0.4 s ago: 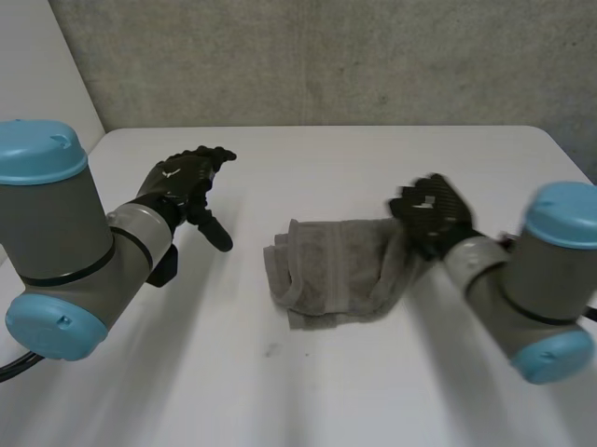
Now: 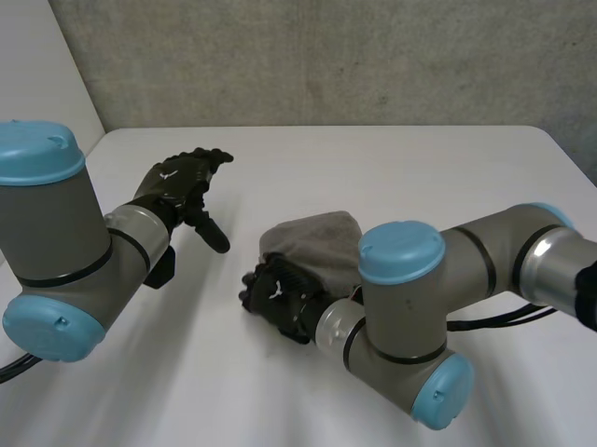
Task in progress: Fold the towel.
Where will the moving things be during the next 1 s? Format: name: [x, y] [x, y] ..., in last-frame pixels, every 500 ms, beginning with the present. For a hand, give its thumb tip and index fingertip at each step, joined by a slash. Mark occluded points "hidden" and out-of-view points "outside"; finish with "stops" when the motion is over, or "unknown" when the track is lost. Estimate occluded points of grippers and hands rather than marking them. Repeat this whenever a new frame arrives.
left robot hand: [224, 249]/[231, 158] [279, 252]/[284, 165] [285, 318]/[285, 243]
right robot hand: [266, 302]/[243, 298] [379, 270]/[354, 189] [371, 309]/[347, 242]

